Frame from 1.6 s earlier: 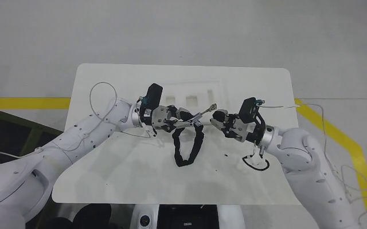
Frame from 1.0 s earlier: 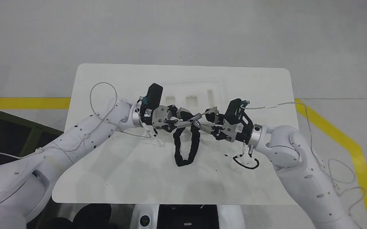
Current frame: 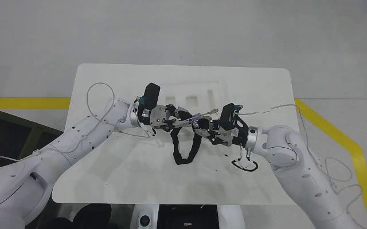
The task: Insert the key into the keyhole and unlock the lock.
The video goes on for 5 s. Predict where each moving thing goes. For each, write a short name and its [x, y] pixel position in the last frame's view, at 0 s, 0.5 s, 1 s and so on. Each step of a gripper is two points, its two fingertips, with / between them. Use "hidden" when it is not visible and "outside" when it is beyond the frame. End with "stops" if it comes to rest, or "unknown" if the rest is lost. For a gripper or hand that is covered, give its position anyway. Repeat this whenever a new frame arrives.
black chain lock: [186, 140] [188, 142] [190, 143] [190, 143] [191, 143] [191, 144] [192, 148] stops
silver keys on ring: [212, 112] [203, 110] [196, 109] [194, 109] [192, 109] [192, 111] [195, 116] [197, 120] stops
robot's left gripper: [192, 120]/[191, 123] [192, 121]/[192, 124] [193, 124]/[193, 126] [195, 119]/[192, 134] [195, 122]/[194, 130] [193, 124]/[193, 125] [196, 131]/[196, 132] [198, 132]/[198, 133] [198, 131]/[198, 132] [198, 131]/[198, 132] [195, 129]/[195, 130]
robot's right gripper: [194, 130]/[197, 122] [198, 122]/[198, 122] [197, 123]/[197, 122] [197, 122]/[197, 122] [196, 123]/[196, 122] [197, 129]/[206, 109] [198, 117]/[206, 99] [192, 107]/[193, 107] [193, 106]/[193, 106] [188, 114]/[188, 114] [198, 107]/[199, 106]

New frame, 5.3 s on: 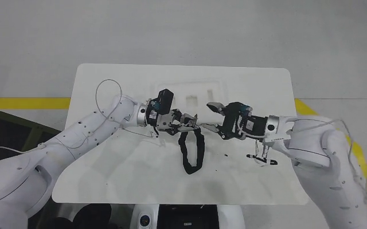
silver keys on ring: [194, 119] [196, 123] [195, 124] [193, 125] [190, 124] [190, 124] [189, 124] [187, 122] [185, 121] [183, 119] [180, 113]
robot's left gripper: [195, 128]/[195, 129] [197, 132]/[196, 133] [197, 133]/[196, 134] [196, 133]/[196, 134] [195, 133]/[195, 134] [195, 133]/[195, 134] [195, 133]/[195, 134] [194, 132]/[194, 133] [191, 129]/[191, 130] [191, 128]/[191, 129] [187, 121]/[187, 122]
robot's right gripper: [200, 127]/[207, 105] [198, 141]/[202, 101] [193, 132]/[193, 110] [187, 130]/[187, 122] [185, 127]/[186, 121] [188, 124]/[188, 124] [191, 123]/[191, 122] [184, 132]/[200, 110] [190, 153]/[207, 119] [190, 135]/[191, 132] [198, 132]/[198, 132]

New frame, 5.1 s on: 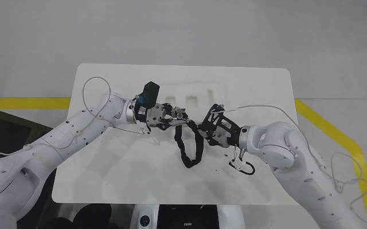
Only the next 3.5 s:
silver keys on ring: [179, 112] [181, 113] [179, 114] [169, 118] [139, 128] [126, 132] stops
robot's left gripper: [188, 121]/[187, 122] [189, 123]/[189, 124] [190, 124]/[190, 125] [189, 117]/[187, 126] [183, 114]/[182, 117] [170, 84]/[170, 118] [158, 74]/[161, 110] [133, 49]/[141, 88]
robot's right gripper: [197, 131]/[197, 130] [185, 140]/[200, 112] [189, 124]/[190, 123] [193, 122]/[194, 121] [205, 115]/[205, 115] [211, 112]/[212, 111] [203, 114]/[224, 100] [242, 84]/[274, 64]

